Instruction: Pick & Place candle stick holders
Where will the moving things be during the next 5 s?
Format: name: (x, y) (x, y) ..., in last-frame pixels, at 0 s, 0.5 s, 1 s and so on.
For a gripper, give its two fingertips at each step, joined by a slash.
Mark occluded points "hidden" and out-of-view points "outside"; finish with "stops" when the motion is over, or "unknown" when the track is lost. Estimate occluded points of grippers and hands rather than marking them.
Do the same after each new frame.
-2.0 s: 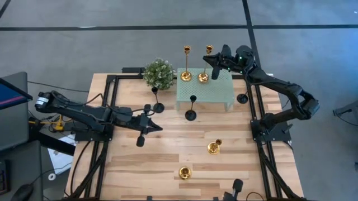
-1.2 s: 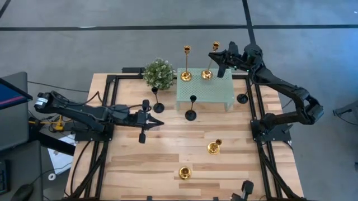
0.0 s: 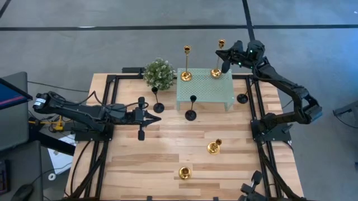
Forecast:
tall gold candlestick holder: (218, 59) (216, 60) (218, 60) (226, 59) (228, 58) (224, 58) (216, 60) (213, 61) (223, 60) (227, 61) (228, 61)
robot's right gripper: (215, 52)/(215, 52) (212, 53)/(212, 53) (215, 52)/(215, 52) (222, 51)/(222, 51) (225, 51)/(225, 51) (223, 51)/(223, 51) (211, 55)/(211, 55) (209, 53)/(209, 53) (221, 51)/(221, 51) (226, 52)/(226, 52) (225, 53)/(225, 53)

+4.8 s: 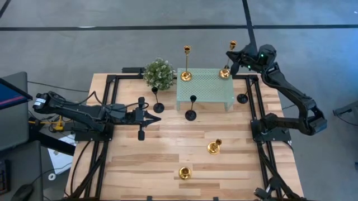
robot's right gripper: (226, 53)/(226, 53) (225, 54)/(225, 53) (224, 56)/(225, 56) (226, 59)/(230, 55) (238, 72)/(241, 68) (240, 84)/(241, 81) (236, 89)/(237, 85) (239, 91)/(241, 89) (239, 93)/(242, 92) (237, 92)/(240, 91) (241, 98)/(243, 98)

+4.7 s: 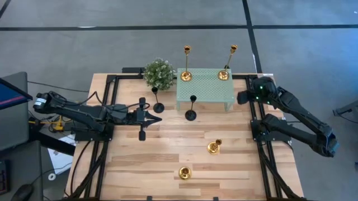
tall black candlestick holder: (248, 90) (248, 90) (248, 90) (248, 90) (248, 89) (248, 88) (237, 86) (224, 82) (207, 72) (203, 68) (201, 68)
robot's right gripper: (239, 94)/(242, 93) (244, 96)/(247, 96) (243, 88)/(251, 87) (245, 84)/(250, 84) (247, 84)/(248, 84) (247, 82)/(248, 82) (252, 77)/(252, 77) (223, 75)/(223, 75) (204, 64)/(204, 64) (202, 60)/(202, 60) (200, 60)/(200, 60)

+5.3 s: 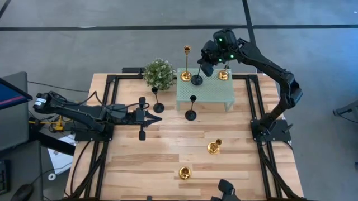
tall black candlestick holder: (200, 69) (202, 66) (207, 64) stops
robot's right gripper: (198, 62)/(198, 62) (200, 60)/(200, 60) (204, 57)/(204, 57) (205, 58)/(205, 58) (206, 57)/(206, 57) (206, 57)/(206, 57) (205, 57)/(205, 57) (205, 58)/(205, 57) (205, 60)/(207, 57) (205, 63)/(211, 57) (205, 70)/(210, 64)

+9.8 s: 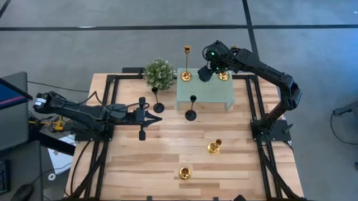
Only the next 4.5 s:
robot's left gripper: (162, 118)/(162, 119) (162, 118)/(162, 119) (162, 118)/(162, 119) (162, 118)/(162, 119) (162, 118)/(162, 119) (162, 118)/(162, 118) (162, 118)/(162, 118) (158, 112)/(158, 112) (149, 111)/(149, 111) (148, 108)/(148, 108)
robot's right gripper: (203, 71)/(211, 66) (206, 73)/(213, 68) (214, 94)/(220, 86) (221, 101)/(226, 91) (219, 115)/(223, 106) (217, 120)/(220, 111) stops

